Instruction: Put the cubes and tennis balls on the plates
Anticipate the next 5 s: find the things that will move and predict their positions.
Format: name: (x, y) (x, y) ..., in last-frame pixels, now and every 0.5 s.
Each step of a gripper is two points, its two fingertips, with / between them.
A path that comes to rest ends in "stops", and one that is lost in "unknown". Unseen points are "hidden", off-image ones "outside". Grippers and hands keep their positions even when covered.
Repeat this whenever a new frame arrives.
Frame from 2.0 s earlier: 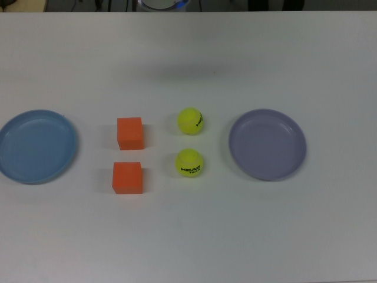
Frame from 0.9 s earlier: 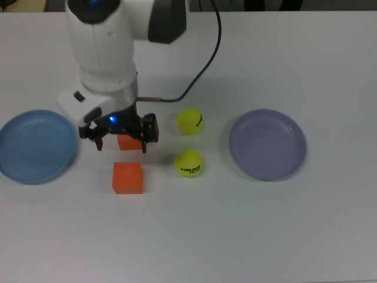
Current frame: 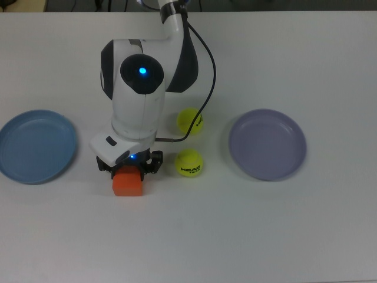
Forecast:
orange cube: (128, 180) (57, 146) (49, 130) (47, 126) stops
orange cube: (131, 134) (131, 134) (131, 134) (131, 134) (131, 134) (131, 134) (126, 138) (60, 151) (20, 162) (42, 154) (41, 154)
gripper: (111, 175)/(137, 177) (41, 135)/(68, 143) (16, 126)/(53, 137) (47, 107)/(88, 114) (100, 111)/(138, 111) (107, 125)/(141, 124) (111, 135)/(135, 134) (42, 140)/(69, 146) outside/(28, 160) (8, 153)/(48, 164) (114, 163)/(154, 168)

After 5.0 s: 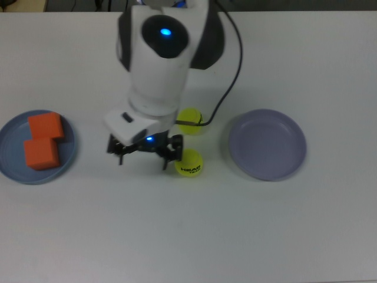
yellow tennis ball with HEAD logo: (189, 163) (189, 163) (189, 163) (189, 164) (217, 154) (242, 140) (248, 131) stops
yellow tennis ball: (190, 121) (190, 121) (190, 121) (190, 121) (190, 121) (190, 121) (190, 121) (190, 121) (190, 121) (187, 125) (197, 133)
gripper: (119, 161)/(158, 166) (168, 141)/(204, 141) (171, 151)/(204, 150) (172, 163)/(197, 161) (189, 161)/(214, 159) (237, 133)/(261, 130) (237, 127)/(270, 126) (179, 115)/(210, 117) (167, 111)/(197, 111) (168, 118)/(190, 118) (179, 128)/(199, 128)

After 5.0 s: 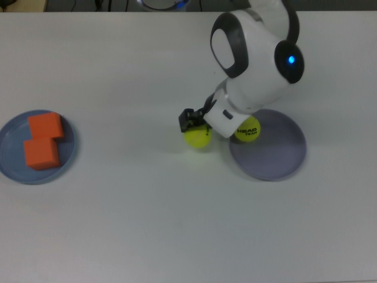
yellow tennis ball: (198, 134) (238, 147) (262, 158) (267, 164) stops
gripper: (181, 129)/(202, 128) (219, 140)/(244, 138) (226, 133)/(260, 133) (171, 68)/(215, 72) (119, 36)/(168, 39) (84, 15)/(133, 23) outside outside outside outside outside/(97, 7)

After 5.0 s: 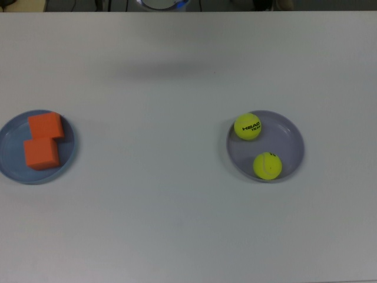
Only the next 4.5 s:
gripper: outside/(97, 7) (50, 4)/(98, 13) (53, 7)/(101, 16) (54, 7)/(102, 16) (54, 7)/(102, 16) (61, 10)/(108, 18) stops

